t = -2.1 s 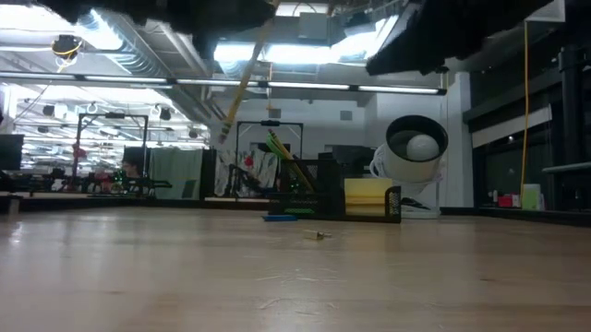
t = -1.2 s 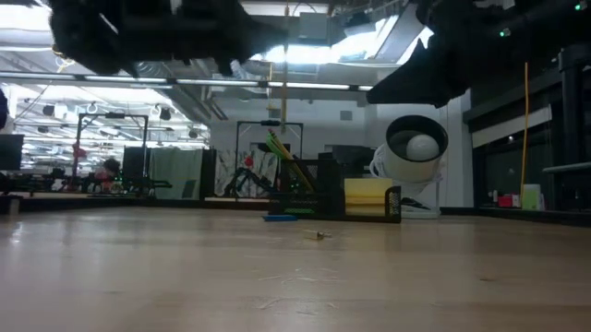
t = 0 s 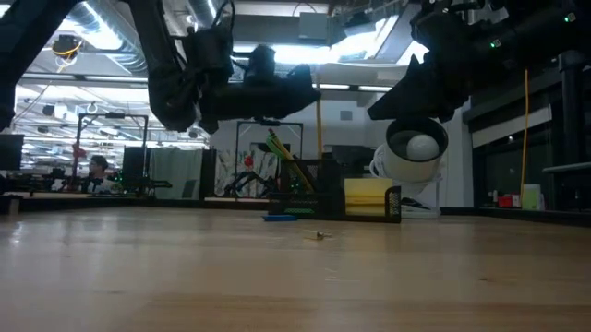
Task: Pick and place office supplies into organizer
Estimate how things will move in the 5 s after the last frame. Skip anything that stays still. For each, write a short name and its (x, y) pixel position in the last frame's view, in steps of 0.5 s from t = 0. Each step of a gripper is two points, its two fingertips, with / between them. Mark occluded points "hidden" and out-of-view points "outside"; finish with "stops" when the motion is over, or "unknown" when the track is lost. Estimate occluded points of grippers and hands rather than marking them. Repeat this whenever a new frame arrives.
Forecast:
yellow pencil: (319, 118) (326, 130) (328, 141) (320, 153) (303, 163) stops
robot's left gripper: (318, 94)/(319, 93) (329, 108)/(331, 107) (329, 109)/(333, 108) (325, 93)/(332, 92) (334, 39)/(342, 38) (294, 100)/(299, 101) (278, 156)/(285, 154) (276, 200)/(284, 202) (270, 218)/(277, 220) (268, 221)/(273, 223) (267, 223)/(268, 223)
robot's right gripper: (367, 113)/(368, 115) (367, 113)/(368, 115) (367, 113)/(368, 115) (367, 113)/(368, 115) (369, 113)/(369, 115) (368, 110)/(368, 113) (367, 101)/(367, 104) stops

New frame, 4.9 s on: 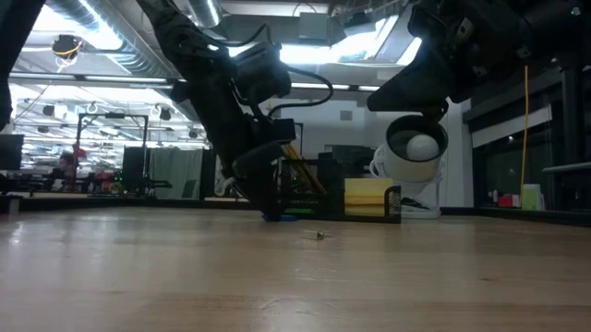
flat blue clip: (281, 218) (290, 178) (298, 147) (294, 162) (286, 197) (286, 201) (284, 207) stops
robot's left gripper: (267, 223)/(268, 224) (274, 193)/(275, 193) (293, 142)/(295, 142) (289, 153)/(292, 154) (283, 185)/(285, 187) (287, 183)/(291, 184) (292, 173)/(297, 174) (297, 72)/(297, 71) (250, 50)/(250, 50) (206, 43)/(206, 43) (179, 59)/(179, 59)
robot's right gripper: (367, 101)/(367, 104) (368, 104)/(368, 106) (368, 103)/(368, 106) (367, 101)/(367, 104) (367, 102)/(367, 105) (367, 102)/(367, 105) (367, 102)/(367, 104) (371, 88)/(369, 91) (340, 55)/(338, 58) (326, 122)/(308, 126) (323, 185)/(307, 183)

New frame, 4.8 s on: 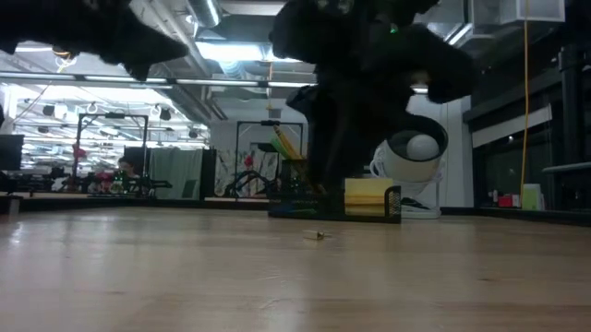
gold binder clip: (316, 235) (316, 235) (316, 235) (316, 235) (312, 227) (309, 220) (300, 191) (292, 157) (295, 163) (299, 176) (303, 198)
robot's left gripper: (188, 50)/(188, 50) (178, 56)/(178, 56) (169, 63)/(169, 63) (165, 60)/(165, 59) (164, 62)/(164, 62) (163, 63)/(163, 63) stops
robot's right gripper: (327, 182)/(309, 180) (329, 202)/(309, 198) (329, 242)/(306, 235) (327, 245)/(302, 238) (317, 248)/(306, 245) (305, 233)/(295, 230) (293, 185)/(286, 184) (294, 157)/(291, 155) (303, 167)/(302, 165) (292, 169)/(292, 168) (298, 192)/(298, 189)

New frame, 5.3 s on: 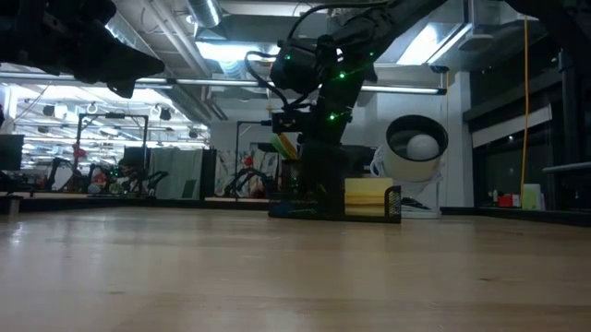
robot's left gripper: (162, 67)/(162, 67) (162, 67)/(162, 67) (163, 60)/(163, 60) (155, 53)/(155, 53) (154, 61)/(154, 61) (162, 82)/(162, 82) (167, 102)/(167, 102) stops
robot's right gripper: (298, 195)/(298, 192) (298, 196)/(299, 192) (288, 164)/(290, 161) (270, 107)/(270, 107) (258, 47)/(258, 47) outside (397, 31)/(397, 31) (452, 43)/(451, 43) (479, 45)/(478, 45) (479, 46)/(478, 47) (485, 46)/(482, 48)

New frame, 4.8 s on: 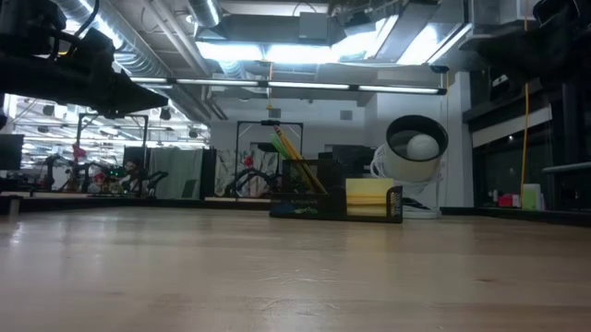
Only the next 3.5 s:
robot's right gripper: (481, 44)/(479, 46) (489, 54)/(486, 56) (506, 52)/(503, 54) stops

